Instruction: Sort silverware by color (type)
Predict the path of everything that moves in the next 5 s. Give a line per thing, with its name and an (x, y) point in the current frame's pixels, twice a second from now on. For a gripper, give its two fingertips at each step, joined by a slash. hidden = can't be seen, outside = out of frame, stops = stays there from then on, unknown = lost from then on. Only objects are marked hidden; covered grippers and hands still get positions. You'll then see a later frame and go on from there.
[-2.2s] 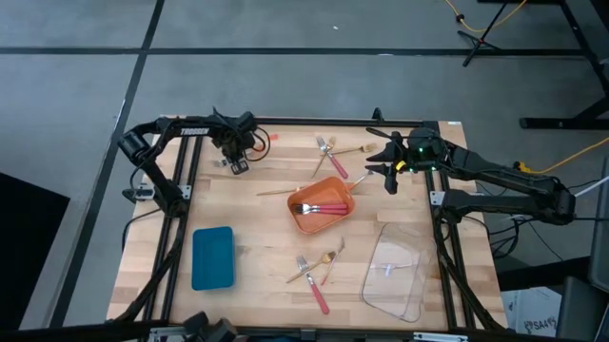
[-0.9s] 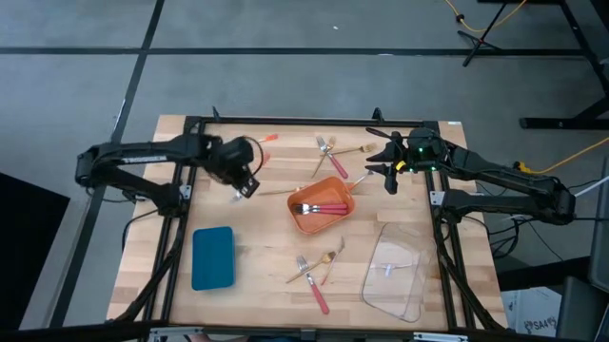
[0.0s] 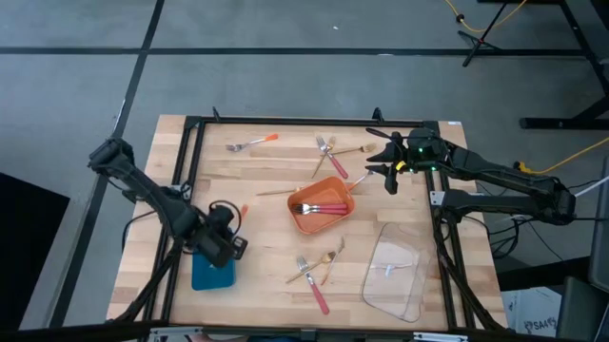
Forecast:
orange-handled fork: (229, 236) (221, 251) (220, 252) stops
robot's left gripper: (230, 241)/(230, 241) (221, 255)/(221, 255) (217, 254)/(218, 255) (215, 256)/(216, 257) (214, 256)/(217, 258) (213, 256)/(217, 258) (214, 257)/(218, 260) (235, 242)/(238, 246) (264, 191)/(266, 196) (261, 139)/(263, 143) (255, 130)/(258, 134)

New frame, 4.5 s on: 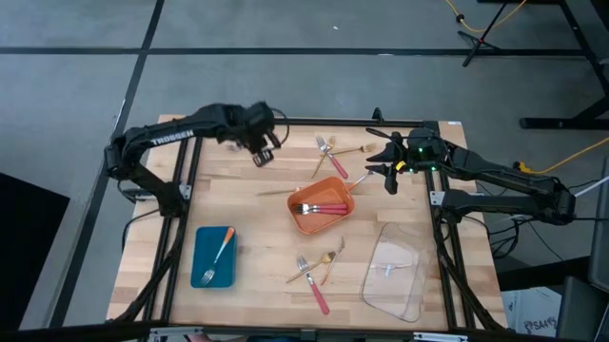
orange-handled fork: (252, 143) (252, 143) (252, 143) (252, 143) (252, 143) (253, 143) (254, 143) (256, 142) (260, 139) (260, 145) (255, 156)
robot's left gripper: (261, 139)/(263, 143) (255, 130)/(258, 134) (253, 135)/(255, 138) (252, 140)/(254, 143) (248, 146)/(250, 149) (248, 147)/(250, 150) (249, 149)/(249, 150) (253, 144)/(253, 145) (256, 140)/(256, 140) (257, 148)/(257, 149) (254, 155)/(254, 155)

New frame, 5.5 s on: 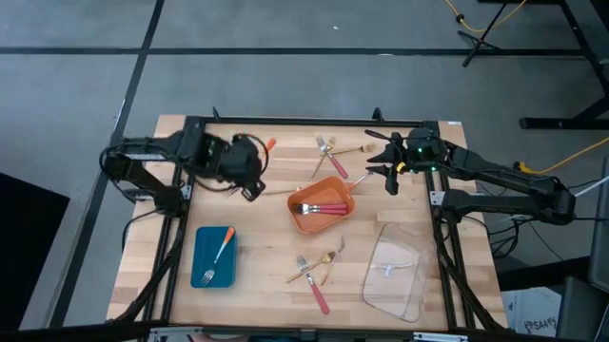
orange-handled fork: (251, 167) (235, 206) (224, 236) (222, 246) (220, 249) (219, 253) stops
robot's left gripper: (249, 170)/(249, 170) (233, 209)/(233, 210) (225, 237)/(225, 237) (225, 247)/(225, 248) (222, 251)/(222, 251) (217, 257)/(217, 257) (216, 257)/(218, 258) (215, 256)/(219, 258) (217, 256)/(220, 258) (220, 262)/(223, 264) (242, 246)/(245, 249)

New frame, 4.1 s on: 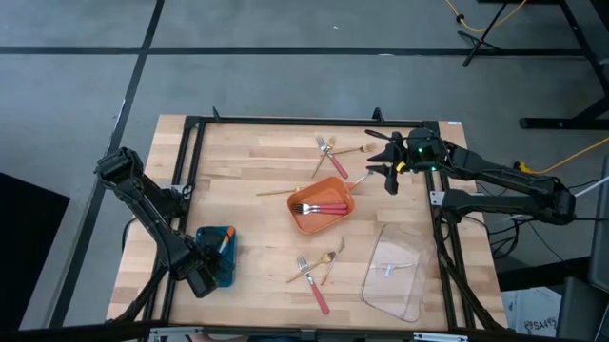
robot's left gripper: (217, 256)/(220, 258) (224, 262)/(227, 265) (246, 241)/(249, 243) (263, 229)/(265, 232) (265, 226)/(268, 229) (265, 226)/(268, 229) (266, 226)/(268, 229) (266, 226)/(268, 229) (266, 224)/(268, 228) stops
robot's right gripper: (366, 167)/(367, 161) (365, 164)/(366, 158) (357, 166)/(357, 159) (358, 176)/(357, 171) (362, 180)/(361, 174) (365, 178)/(364, 173) (365, 179)/(365, 175) (365, 177)/(365, 177) (366, 177)/(366, 177) (368, 171)/(368, 171) (370, 162)/(370, 162)

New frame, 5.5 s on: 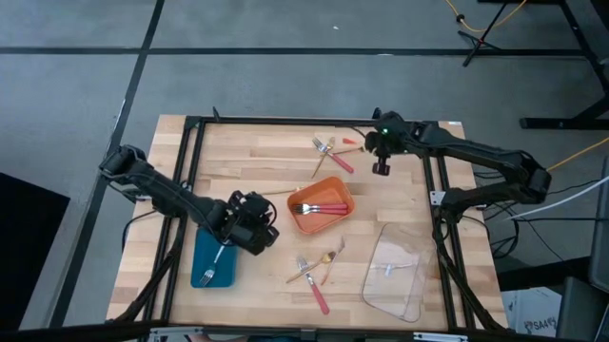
orange-handled fork: (366, 145) (348, 126) (342, 113) (331, 120) (320, 127) (309, 134) (307, 135) (307, 136) (307, 137) (307, 139) (306, 146)
robot's left gripper: (269, 209)/(272, 212) (274, 182)/(277, 185) (292, 161)/(295, 164) (301, 146)/(304, 148) (302, 131)/(306, 132) (306, 132)/(309, 135) (306, 133)/(309, 135) (307, 133)/(309, 135) (308, 135)/(309, 135) stops
robot's right gripper: (369, 147)/(369, 147) (349, 128)/(349, 128) (340, 117)/(340, 117) (319, 124)/(319, 124) (309, 135)/(309, 135) (307, 139)/(307, 139) (306, 141)/(306, 141) (306, 142)/(306, 142) (306, 142)/(306, 142) (306, 144)/(306, 144) (305, 151)/(307, 145)

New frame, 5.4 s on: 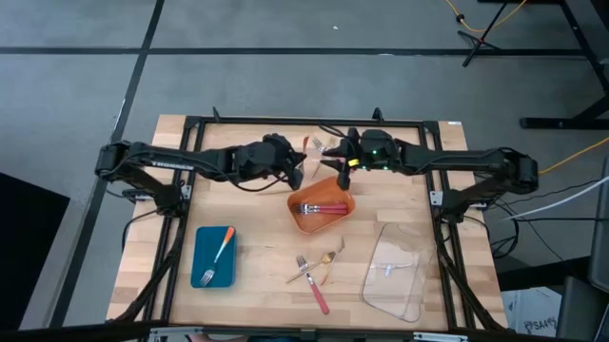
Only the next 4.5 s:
orange-handled fork: (303, 161) (273, 195) (245, 230) (227, 247) (221, 253) stops
robot's left gripper: (305, 155)/(305, 155) (277, 194)/(277, 194) (250, 232)/(250, 232) (233, 246)/(233, 246) (227, 254)/(227, 254) (224, 254)/(224, 254) stops

